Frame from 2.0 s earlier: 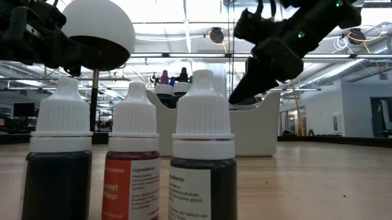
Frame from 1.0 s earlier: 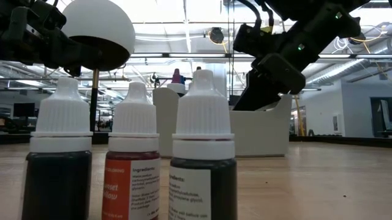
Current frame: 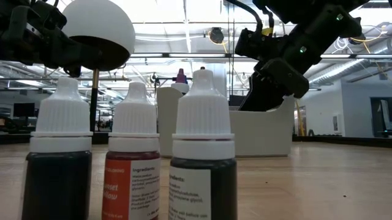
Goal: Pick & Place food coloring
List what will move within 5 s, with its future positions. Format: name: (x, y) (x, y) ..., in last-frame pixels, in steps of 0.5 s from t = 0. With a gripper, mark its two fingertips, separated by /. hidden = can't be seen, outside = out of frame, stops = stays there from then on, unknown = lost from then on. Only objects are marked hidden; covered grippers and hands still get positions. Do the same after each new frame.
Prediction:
white plastic caddy: (225, 123) (225, 123) (225, 123) (222, 124) (210, 124) stops
robot's left gripper: (103, 53)/(102, 52) (103, 52)/(102, 52) (103, 53)/(102, 53) (103, 53)/(102, 52) (103, 53)/(102, 52) (103, 53)/(102, 52) (98, 56)/(97, 56) (115, 32)/(114, 31) (132, 9)/(131, 8) outside (81, 66)/(10, 36)
robot's right gripper: (238, 120)/(238, 119) (241, 66)/(242, 66) (288, 94)/(288, 94) (277, 129)/(277, 129) (269, 141)/(269, 141) (280, 123)/(280, 123) (284, 97)/(284, 97) (296, 54)/(296, 54) (293, 58)/(293, 58) stops

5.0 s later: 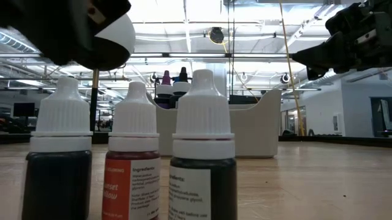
dark blue food coloring bottle: (59, 156) (59, 156) (59, 156) (66, 148) (115, 88) (163, 29) (207, 29) (241, 77) (236, 105) (237, 107) (241, 108)
robot's left gripper: (69, 60)/outside (109, 119)/(14, 97) (117, 153)/outside (113, 157)/outside (92, 161)/(59, 160) (111, 45)/(91, 27) (225, 18)/(226, 11) (245, 76)/(247, 73) (241, 105)/(243, 104) (244, 98)/(246, 99) (247, 105)/(249, 106)

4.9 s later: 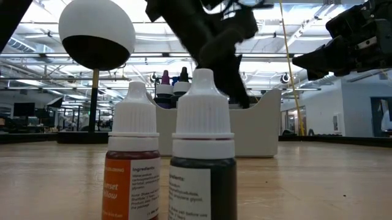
robot's left gripper: (249, 99)/(251, 99) (247, 118)/(249, 119) (249, 116)/(252, 117) (253, 38)/(256, 34) outside outside outside (92, 20)/(91, 20) (94, 43)/(93, 43) (94, 38)/(94, 38) (95, 38)/(93, 36)
robot's right gripper: (293, 61)/(293, 61) (293, 61)/(293, 61) (293, 61)/(293, 61) (293, 62)/(293, 62) (293, 62)/(293, 62) (293, 62)/(293, 62) (293, 61)/(293, 61) (287, 61)/(287, 61) (277, 55)/(277, 55) outside outside

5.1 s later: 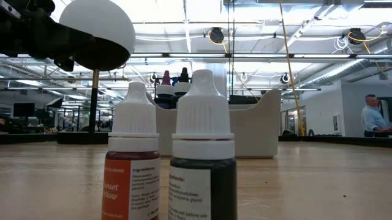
dark green food coloring bottle: (203, 156) (203, 156) (203, 156) (203, 156) (203, 156) (205, 156) (257, 46) (223, 30) (232, 99) (236, 100) (239, 105)
robot's right gripper: outside outside (176, 17)/(168, 54) (182, 70)/(176, 86) (184, 115)/(180, 115) (183, 123)/(182, 122) (238, 39)/(233, 44) (215, 32)/(216, 33) (224, 99)/(226, 98) (227, 90)/(228, 90) (235, 107)/(236, 106)

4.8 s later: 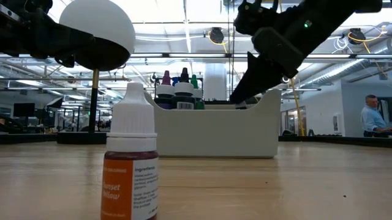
robot's left gripper: (95, 37)/(93, 35) (95, 37)/(93, 35) (95, 37)/(93, 35) (95, 37)/(93, 35) (95, 37)/(93, 35) (95, 37)/(93, 35) (95, 37)/(93, 35) (95, 37)/(93, 36) (107, 49)/(107, 49) (134, 2)/(134, 1) (133, 1)/(133, 0)
robot's right gripper: (233, 101)/(234, 100) (235, 109)/(236, 108) (234, 110)/(236, 109) (233, 110)/(235, 110) (233, 110)/(235, 109) (231, 71)/(233, 72) (261, 39)/(261, 39) (281, 81)/(281, 81) (288, 100)/(288, 100) (295, 65)/(295, 65) (303, 54)/(303, 54)

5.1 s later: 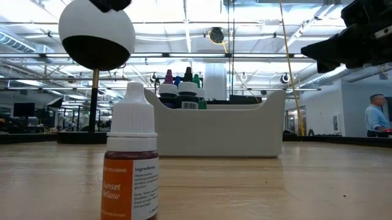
orange-labelled food coloring bottle: (131, 156) (131, 156) (131, 156) (132, 155) (136, 152) (210, 78) (241, 90) (240, 98) hidden hidden hidden
robot's left gripper: (128, 4)/(128, 3) (164, 42)/(134, 13) (166, 97)/(112, 65) (172, 135)/(115, 130) (159, 154)/(140, 157) (234, 36)/(230, 32) (246, 84)/(246, 85) (244, 96)/(243, 97) (253, 92)/(252, 93) (258, 114)/(257, 116) (261, 118)/(260, 121)
robot's right gripper: (303, 54)/(303, 54) (303, 54)/(303, 54) (303, 55)/(303, 55) (303, 54)/(303, 54) (303, 55)/(303, 55) (303, 55)/(303, 55) (303, 59)/(303, 59) (303, 59)/(303, 59) (300, 56)/(300, 56) (300, 60)/(300, 60) (300, 62)/(300, 62)

